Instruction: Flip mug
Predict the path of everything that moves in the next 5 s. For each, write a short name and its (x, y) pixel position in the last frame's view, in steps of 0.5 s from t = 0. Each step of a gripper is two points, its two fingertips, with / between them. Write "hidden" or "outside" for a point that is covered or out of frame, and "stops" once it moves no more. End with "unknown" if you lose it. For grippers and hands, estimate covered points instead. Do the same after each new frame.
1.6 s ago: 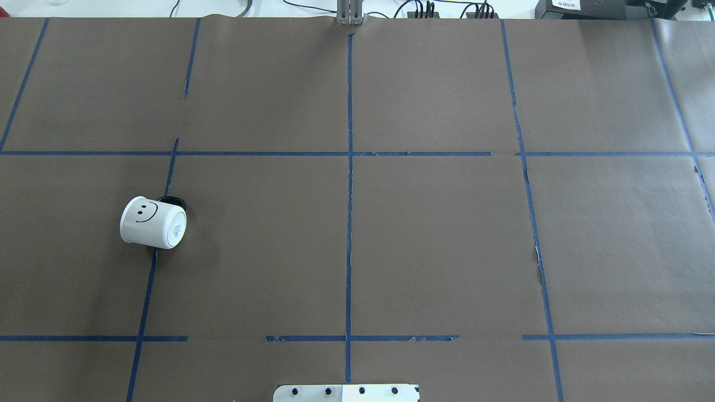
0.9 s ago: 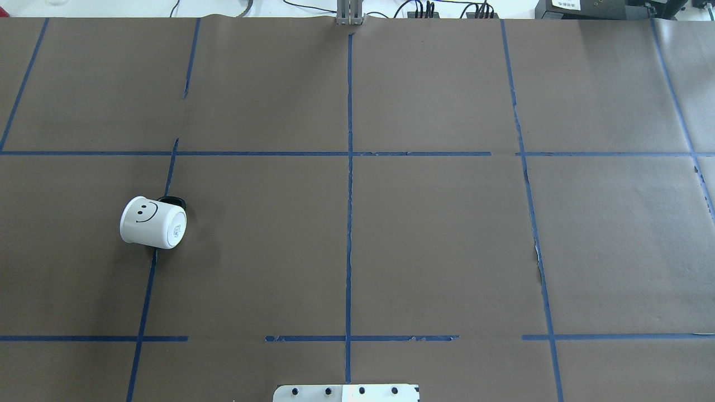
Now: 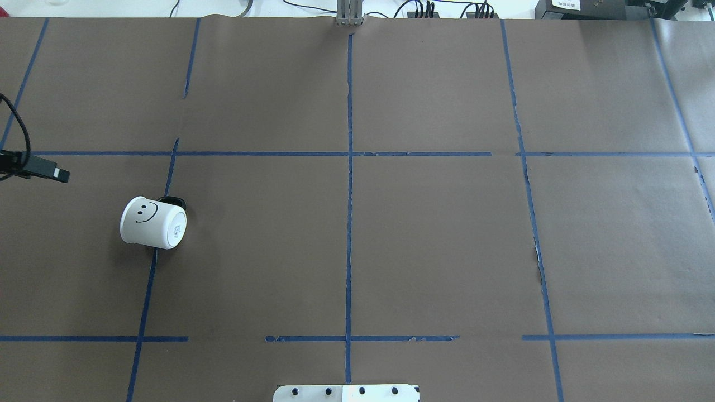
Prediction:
white smiley mug: (153, 222) (153, 222) (153, 222) (154, 225) (156, 229) (196, 209) (243, 186) (283, 166) (322, 184) (339, 213) (343, 226)
robot's left gripper: (31, 173)/(65, 178) (74, 187)/(98, 187) (97, 197)/(112, 194) (132, 206)/(144, 201) (158, 219)/(162, 216) (202, 208)/(203, 206) (250, 171)/(251, 170) (298, 151)/(300, 150) (345, 166)/(347, 165) (355, 210)/(357, 209) (352, 216)/(372, 203)

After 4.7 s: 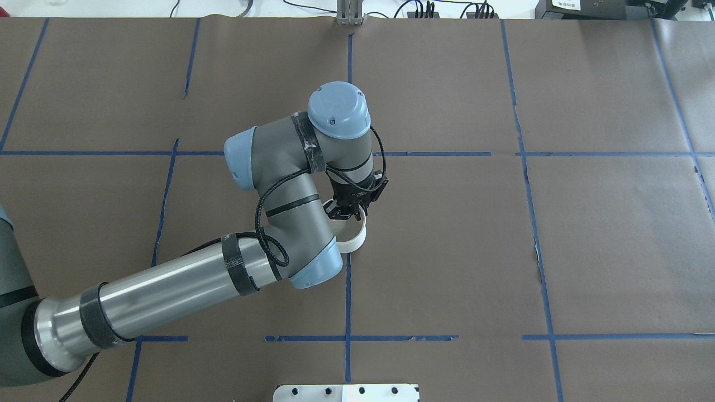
robot's left gripper: (359, 216)/(361, 214) (332, 205)/(367, 183) (175, 159)/(223, 152) outside outside outside outside stops

